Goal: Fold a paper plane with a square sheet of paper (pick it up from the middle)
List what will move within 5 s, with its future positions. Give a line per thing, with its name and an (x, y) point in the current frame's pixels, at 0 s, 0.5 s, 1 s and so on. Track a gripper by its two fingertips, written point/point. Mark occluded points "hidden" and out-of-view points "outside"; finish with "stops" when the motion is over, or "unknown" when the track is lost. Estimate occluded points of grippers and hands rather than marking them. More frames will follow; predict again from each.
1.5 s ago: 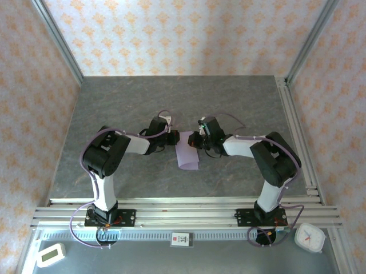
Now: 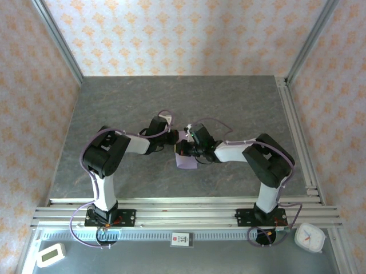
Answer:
robot's left gripper: (178, 135)/(178, 135) (178, 135)/(178, 135) (178, 135)/(178, 135) (178, 135)/(178, 135) (179, 135)/(179, 135) (179, 135)/(179, 135) (179, 135)/(179, 135) (181, 146)/(181, 146) (182, 150)/(182, 150) (179, 140)/(179, 140) (180, 137)/(180, 137)
robot's right gripper: (176, 149)/(176, 149) (174, 152)/(174, 152) (174, 155)/(174, 155) (174, 164)/(174, 164) (176, 180)/(176, 180) (174, 156)/(174, 156) (180, 162)/(180, 162) stops

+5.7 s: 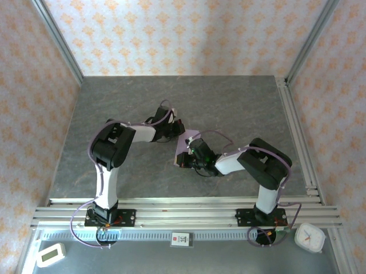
robot's left gripper: (183, 129)/(183, 129) (182, 117)/(182, 117) (166, 112)/(166, 112) (178, 136)/(179, 135) (180, 140)/(181, 140) (180, 141)/(181, 140) (181, 156)/(182, 156) (180, 157)/(181, 157) (180, 157)/(181, 157) (176, 151)/(183, 152) (179, 161)/(187, 165)
robot's right gripper: (178, 161)/(178, 161) (178, 161)/(178, 161) (178, 155)/(178, 155) (205, 155)/(207, 156) (201, 156)/(205, 158) (198, 157)/(202, 159) (195, 161)/(199, 163) (194, 160)/(198, 162) (191, 162)/(192, 162) (189, 156)/(189, 156) (189, 155)/(189, 155)

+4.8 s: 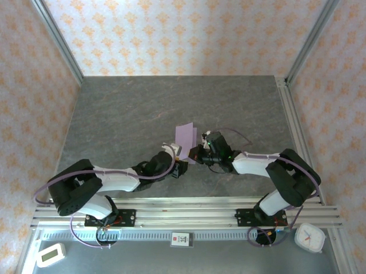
robot's left gripper: (179, 158)/(187, 162) (178, 158)/(186, 162) (185, 159)/(185, 159) (187, 165)/(187, 165) (186, 165)/(186, 165) (183, 162)/(183, 162) stops
robot's right gripper: (189, 155)/(189, 155) (189, 155)/(189, 155) (194, 147)/(199, 149) (188, 130)/(190, 131) (188, 141)/(188, 141) (188, 141)/(188, 141) (188, 141)/(188, 141) (187, 135)/(187, 136) (192, 149)/(192, 149) (187, 153)/(187, 153) (188, 154)/(188, 154)

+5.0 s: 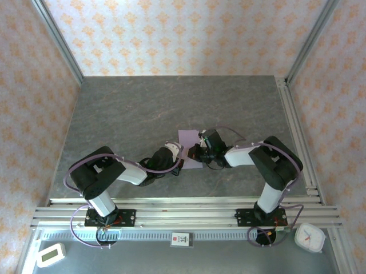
robot's left gripper: (183, 160)/(183, 160) (178, 154)/(179, 155) (188, 160)/(188, 160) (187, 162)/(187, 162) (190, 160)/(190, 160) (190, 161)/(190, 161) (190, 161)/(190, 161) (189, 162)/(189, 162) (188, 164)/(188, 164) (197, 153)/(197, 153) (193, 160)/(193, 160)
robot's right gripper: (188, 154)/(188, 154) (188, 154)/(188, 154) (188, 154)/(188, 154) (188, 155)/(188, 155) (190, 153)/(190, 153) (195, 147)/(196, 147) (206, 139)/(207, 140) (197, 142)/(197, 142) (195, 145)/(195, 145) stops

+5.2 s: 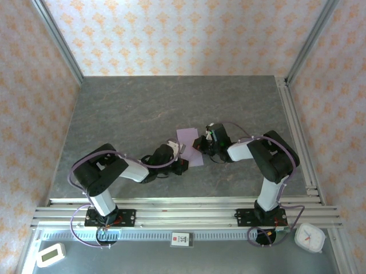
robot's left gripper: (189, 164)/(189, 164) (185, 167)/(185, 167) (191, 145)/(191, 145) (188, 150)/(188, 150) (187, 150)/(187, 150) (187, 150)/(187, 150) (188, 150)/(188, 150) (188, 149)/(188, 149) (188, 149)/(188, 149) (188, 148)/(188, 148) (192, 142)/(192, 142)
robot's right gripper: (194, 145)/(194, 145) (193, 145)/(193, 145) (193, 145)/(193, 145) (193, 144)/(198, 146) (198, 150)/(204, 153) (189, 151)/(195, 153) (198, 154)/(207, 157) (197, 155)/(205, 158) (192, 153)/(200, 156) (191, 152)/(198, 154) (203, 152)/(209, 155)

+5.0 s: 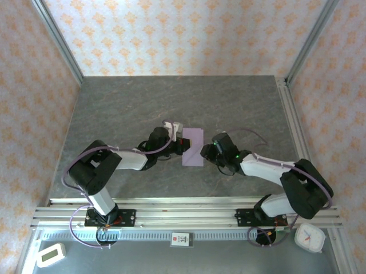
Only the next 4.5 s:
purple sheet of paper: (193, 147) (192, 147) (191, 146) (190, 146) (189, 145) (189, 145) (188, 145) (187, 146) (184, 149) (183, 150)
robot's left gripper: (192, 142)/(192, 142) (196, 146)/(196, 146) (192, 148)/(192, 148) (191, 148)/(191, 148) (189, 146)/(189, 146) (189, 146)/(189, 146) (189, 147)/(189, 147) (189, 147)/(189, 147) (189, 147)/(189, 147) (187, 131)/(187, 131)
robot's right gripper: (203, 152)/(209, 155) (204, 155)/(210, 159) (200, 157)/(207, 161) (196, 156)/(203, 159) (189, 151)/(195, 154) (196, 137)/(202, 140) (194, 139)/(201, 142) (188, 140)/(194, 143) (190, 140)/(195, 144) (203, 148)/(208, 153)

